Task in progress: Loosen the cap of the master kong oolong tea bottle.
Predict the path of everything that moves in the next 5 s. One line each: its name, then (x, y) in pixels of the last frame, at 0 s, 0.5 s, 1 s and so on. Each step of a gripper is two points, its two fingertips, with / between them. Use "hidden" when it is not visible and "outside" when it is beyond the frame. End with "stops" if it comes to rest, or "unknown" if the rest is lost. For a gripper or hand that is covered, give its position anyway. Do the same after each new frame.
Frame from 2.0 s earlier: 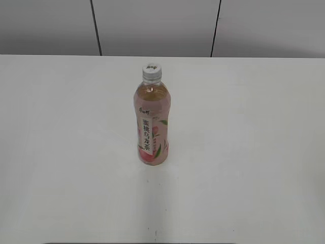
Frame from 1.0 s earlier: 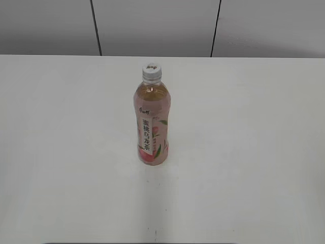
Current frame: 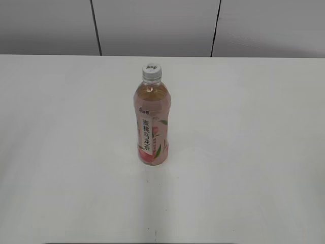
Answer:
pink oolong tea bottle: (152, 119) (152, 119) (152, 119) (152, 119) (152, 119) (152, 119) (153, 118) (156, 116) (168, 120) (177, 134) (177, 134)
white bottle cap: (152, 71) (152, 71) (152, 71) (152, 71) (152, 71) (152, 71) (152, 69) (156, 66) (172, 68) (182, 82) (182, 82)
robot's left gripper: outside outside outside/(2, 64) (59, 89)/(79, 100) (101, 121)/(118, 139) (140, 110)/(156, 130) (151, 102)/(166, 117) (158, 108)/(168, 120) (178, 109)/(187, 125) (180, 123)/(190, 137) (180, 123)/(190, 137)

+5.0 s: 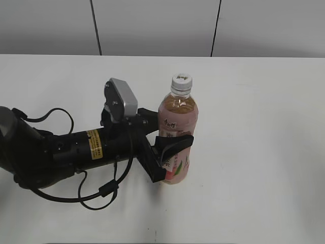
white bottle cap: (182, 82) (182, 83) (186, 87) (186, 87) (186, 88) (186, 88) (186, 88) stops
robot's right gripper: outside (273, 99)/(297, 96) (172, 63)/(199, 60) (174, 84)/(201, 79) (176, 89)/(200, 84) (172, 97)/(193, 94) (176, 97)/(192, 93) (184, 102)/(183, 89) (183, 103)/(180, 89) (166, 99)/(186, 81) (168, 89)/(201, 84)

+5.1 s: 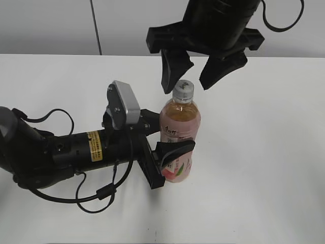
robot's right gripper: (168, 88)/(200, 85) (176, 92)/(192, 90) (186, 98)/(184, 84) (184, 99)/(180, 85) (173, 102)/(175, 78) (167, 81)/(198, 77) (167, 92)/(197, 89) (178, 94)/(188, 85) (185, 97)/(180, 83) (185, 97)/(178, 83) (182, 98)/(176, 81)

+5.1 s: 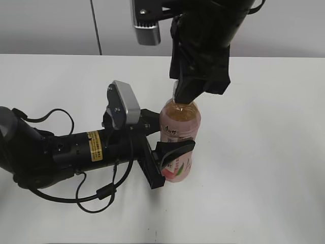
robot's right gripper: (182, 99)/(176, 79) (155, 95)/(168, 78) (173, 74)/(201, 69) (169, 90)/(198, 87) (176, 91)/(190, 86) (182, 96)/(181, 82) (185, 96)/(172, 84) (187, 94)/(170, 86) (187, 96)/(166, 84) (161, 105)/(136, 71) (181, 51)/(213, 41)

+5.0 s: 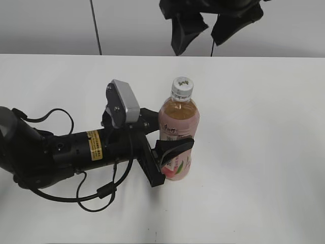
white bottle cap: (182, 86) (182, 86) (183, 86) (182, 87) (182, 87) (179, 88) (172, 87) (177, 48) hidden hidden hidden
robot's right gripper: (180, 51)/(213, 42) (158, 74)/(191, 73) (168, 94)/(198, 91) (169, 93)/(197, 91) (176, 93)/(191, 89) (182, 97)/(180, 83) (181, 97)/(168, 84) (181, 61)/(171, 45) (248, 56)/(256, 49) (278, 136)/(290, 131) (280, 173)/(292, 169)

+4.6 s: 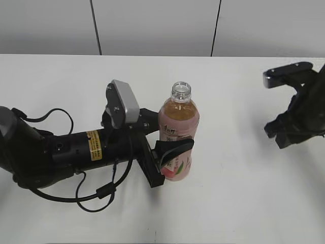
robot's left gripper: (182, 124)/(190, 141) (182, 124)/(190, 141) (182, 124)/(190, 141) (181, 122)/(192, 143) (175, 114)/(188, 136) (179, 117)/(191, 141) (150, 118)/(162, 142) (111, 98)/(126, 118) (28, 79)/(54, 83) outside outside
robot's right gripper: (280, 142)/(293, 138) (280, 175)/(292, 171) (273, 176)/(295, 170) (265, 178)/(289, 172) (266, 166)/(291, 161) (270, 167)/(295, 162) (271, 165)/(296, 159) (271, 165)/(296, 160) (268, 162)/(293, 157) (262, 163)/(287, 160) (293, 139)/(322, 133)

